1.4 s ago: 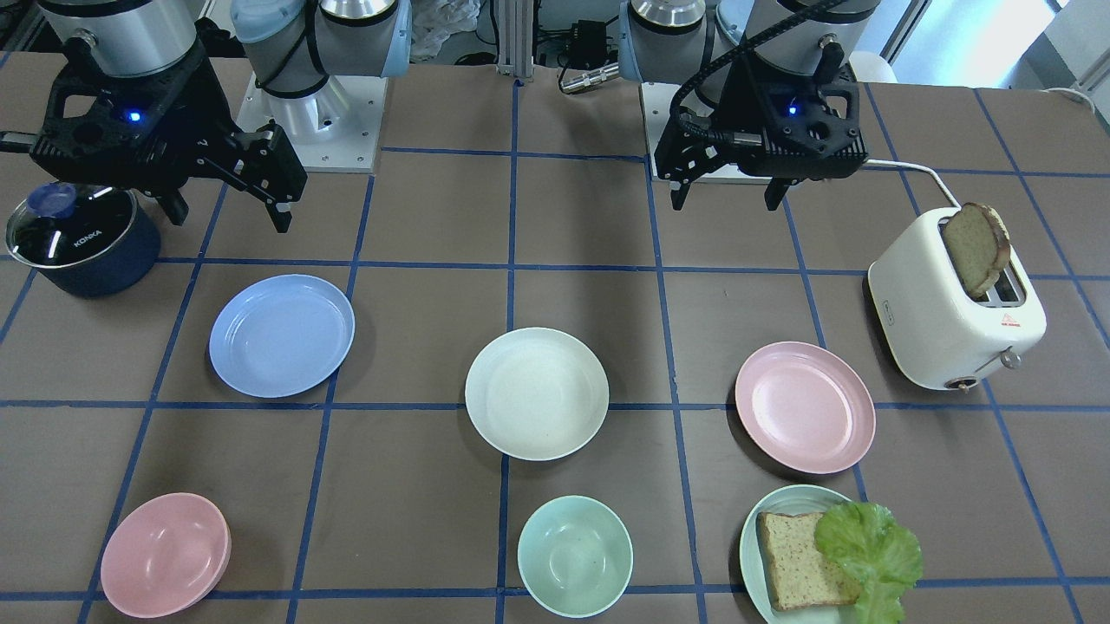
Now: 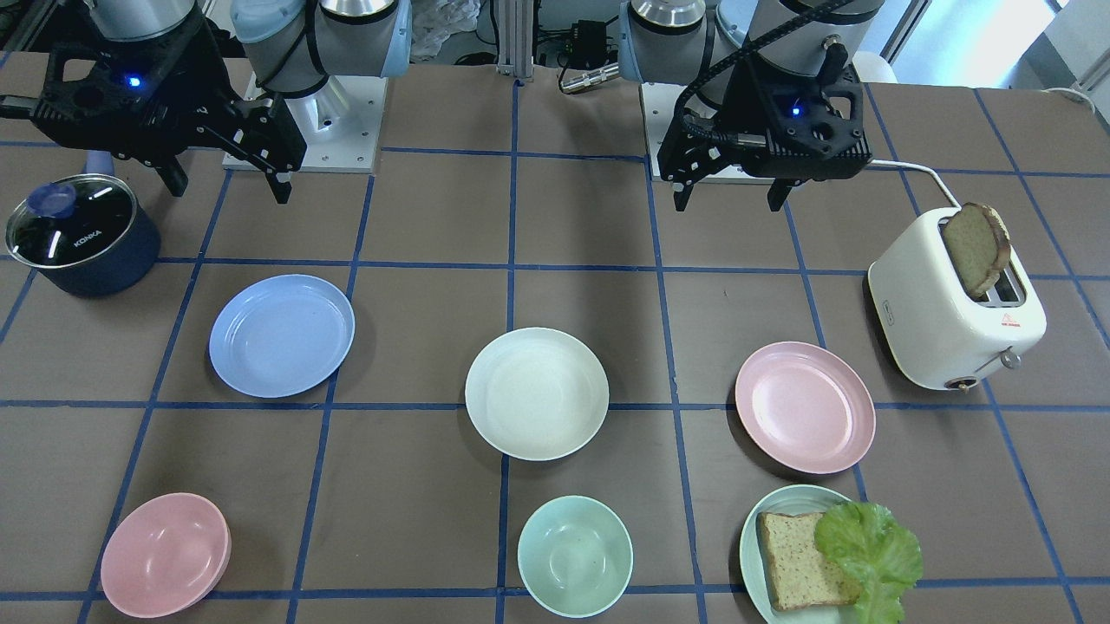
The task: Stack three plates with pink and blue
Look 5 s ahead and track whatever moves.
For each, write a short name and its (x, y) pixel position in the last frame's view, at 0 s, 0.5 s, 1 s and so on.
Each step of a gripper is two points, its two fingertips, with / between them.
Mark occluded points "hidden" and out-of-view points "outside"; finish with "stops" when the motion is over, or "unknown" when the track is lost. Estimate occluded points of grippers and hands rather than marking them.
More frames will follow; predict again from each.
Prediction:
pink plate: (805, 407) (805, 407) (805, 407) (805, 407) (805, 407) (805, 407) (798, 411) (780, 419) (669, 418) (585, 410) (555, 395)
robot's left gripper: (767, 207)/(681, 207) (765, 206)/(680, 206) (760, 224)/(678, 224) (746, 327)/(675, 327) (762, 381)/(700, 380) (757, 400)/(718, 400) (735, 404)/(734, 403) (706, 404)/(703, 404) (593, 402)/(590, 402) (506, 384)/(504, 384) (484, 376)/(482, 375)
robot's right gripper: (283, 198)/(188, 191) (277, 192)/(181, 185) (281, 200)/(187, 194) (280, 222)/(188, 218) (203, 283)/(125, 276) (206, 336)/(137, 330) (231, 340)/(170, 337) (227, 328)/(177, 324) (237, 328)/(190, 325) (235, 329)/(198, 326) (230, 332)/(214, 331)

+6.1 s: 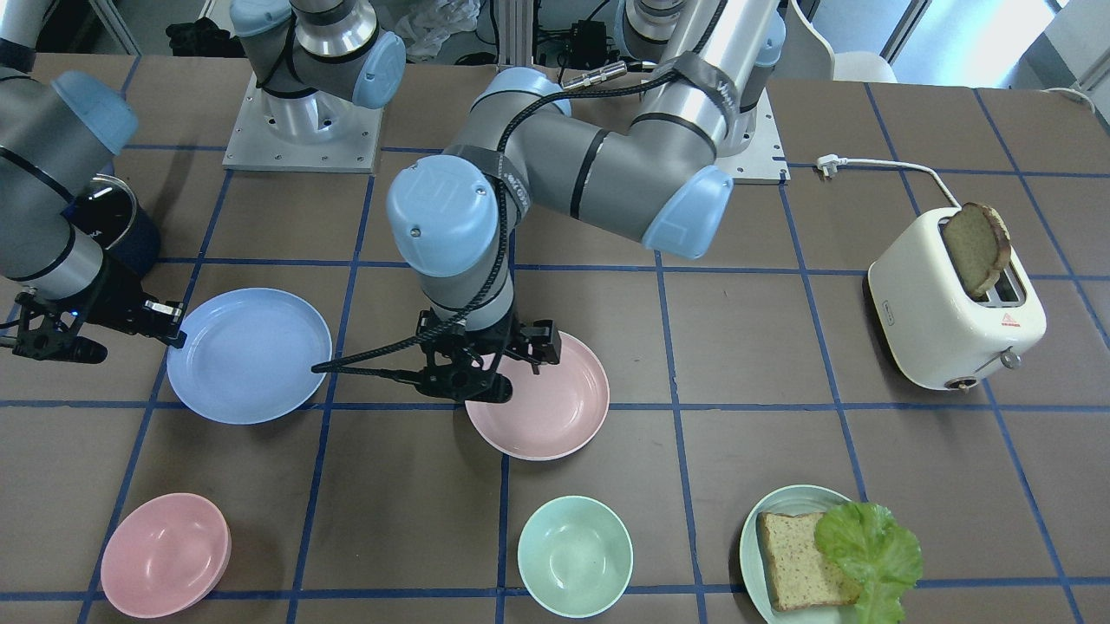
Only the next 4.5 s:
blue plate: (250, 355) (338, 366) (427, 377) (484, 385) (510, 388) (536, 392) stops
robot's left gripper: (533, 367)/(464, 362) (645, 342)/(562, 348) (709, 269)/(622, 270) (725, 225)/(642, 223) (761, 233)/(682, 230) (777, 222)/(697, 221) (784, 227)/(704, 228) (765, 232)/(684, 233) (760, 224)/(680, 225) (760, 223)/(680, 224)
robot's right gripper: (184, 342)/(181, 342) (222, 351)/(220, 351) (359, 347)/(356, 346) (431, 355)/(429, 354) (457, 354)/(454, 354) (469, 359)/(446, 353) (401, 374)/(327, 368) (290, 298)/(192, 306) (276, 226)/(171, 233) (277, 237)/(175, 241)

